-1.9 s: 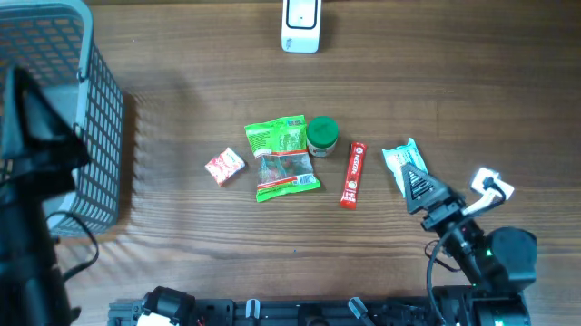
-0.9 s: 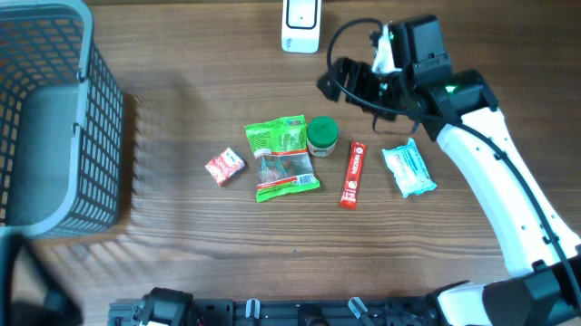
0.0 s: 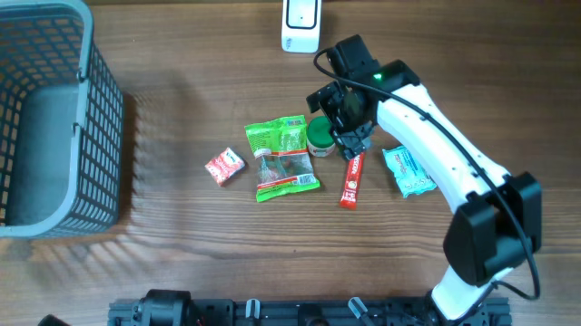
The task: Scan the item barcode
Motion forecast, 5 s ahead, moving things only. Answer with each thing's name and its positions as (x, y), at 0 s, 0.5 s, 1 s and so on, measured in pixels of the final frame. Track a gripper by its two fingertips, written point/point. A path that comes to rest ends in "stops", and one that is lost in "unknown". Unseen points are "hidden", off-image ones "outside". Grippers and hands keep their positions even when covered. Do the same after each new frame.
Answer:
green-lidded jar: (322, 136) (322, 139) (329, 138) (337, 137) (342, 137) (341, 136) (341, 144) (334, 140) (312, 168) (292, 203) hidden
robot's left gripper: outside/(45, 302) outside/(43, 304) outside/(41, 302) outside/(62, 301) outside/(63, 300) outside/(63, 300) outside/(66, 296) (22, 245)/(111, 239) (121, 178)/(185, 186) (156, 172)/(205, 177) (161, 174)/(208, 179)
robot's right gripper: (314, 112)/(338, 150) (312, 125)/(328, 158) (319, 131)/(345, 146) (322, 129)/(363, 140) (324, 127)/(362, 145) (325, 130)/(354, 148) (327, 144)/(353, 155) (310, 141)/(340, 148) (292, 160)/(326, 161) (266, 203)/(301, 203) (260, 106)/(296, 102)

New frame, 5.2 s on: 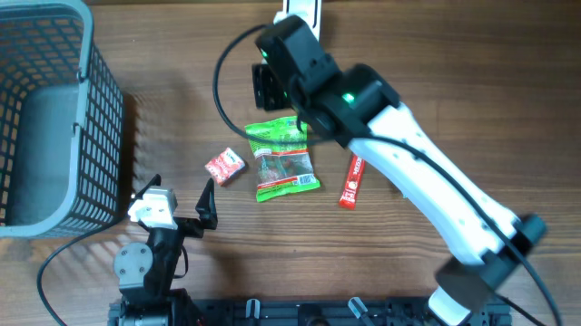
robot's right gripper: (260, 72)/(296, 67) outside (286, 0)/outside (390, 15)/(422, 20) outside outside (569, 45)/outside (354, 113)/(405, 106) (382, 162)/(436, 159) (367, 172)/(413, 170) (391, 173)/(423, 166)

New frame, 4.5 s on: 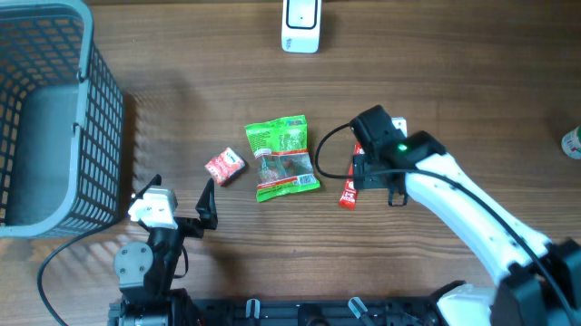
teal wipes packet: hidden hidden (386, 168) (304, 164) (281, 127) (295, 56) hidden (302, 8) (348, 22) (486, 64) (546, 100)
robot's right gripper: (368, 173)/(413, 170) (392, 174)/(424, 167) (408, 173)/(410, 172) (298, 165)/(299, 164) (281, 131)/(281, 131) (297, 57)/(300, 55) (287, 4)/(289, 2) (291, 11)/(293, 9) (331, 16)/(333, 14) (507, 76)/(510, 75) (505, 43)/(553, 53)

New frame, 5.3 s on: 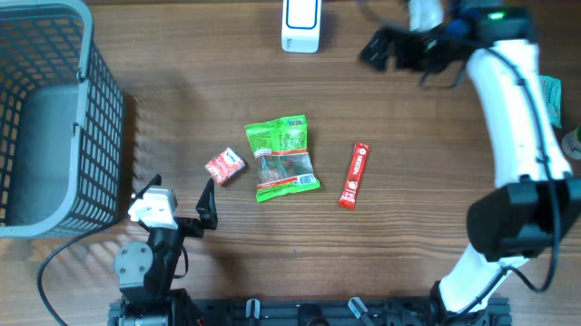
green snack bag: (282, 158) (282, 158) (282, 158) (259, 184) (263, 113) (277, 126) (292, 145) (301, 158) (301, 158) (294, 148) (271, 116)
small red and white packet: (225, 167) (225, 167) (225, 167) (210, 172) (205, 174) stops
robot's right gripper: (354, 64)/(390, 66) (300, 132)/(324, 123) (281, 153)/(300, 142) (267, 181)/(267, 181) (268, 109)/(268, 109) (270, 113)/(270, 113) (294, 139)/(294, 139) (309, 119)/(348, 114) (285, 168)/(320, 144) (291, 174)/(297, 168) (297, 126)/(298, 126)

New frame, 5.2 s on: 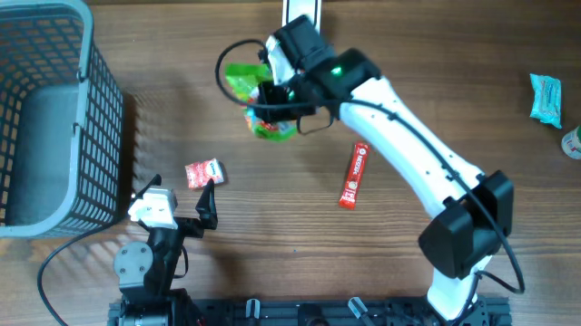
green snack bag: (261, 101) (272, 27) (279, 12) (282, 9) (303, 7) (352, 7) (457, 11) (554, 33) (564, 107) stops
red coffee stick sachet: (354, 176) (354, 176) (354, 176) (354, 176) (354, 176) (354, 176) (354, 176) (354, 176) (350, 175) (331, 172) (313, 169)
robot's right gripper: (256, 110)/(258, 110) (274, 13)/(274, 11) (295, 6)/(295, 5) outside outside outside outside outside (471, 53)/(512, 80) (340, 170)/(367, 180) (351, 179)/(351, 179)

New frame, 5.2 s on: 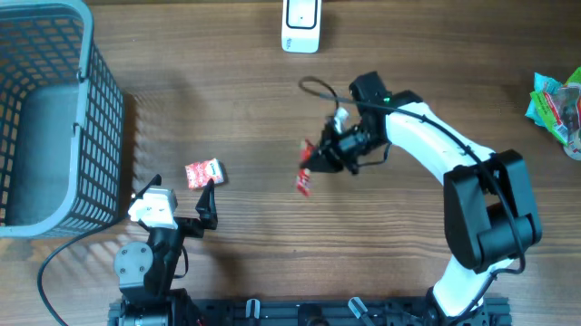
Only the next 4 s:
red coffee stick sachet: (305, 168) (274, 122) (264, 107) (282, 67) (303, 6) (294, 11) (439, 65) (504, 101) (517, 109)
robot's right gripper: (302, 168)/(303, 168) (259, 119)/(259, 118) (258, 117)/(258, 117) (307, 49)/(307, 49) outside outside (450, 58)/(451, 58) (505, 93)/(549, 109) (274, 106)/(304, 104)

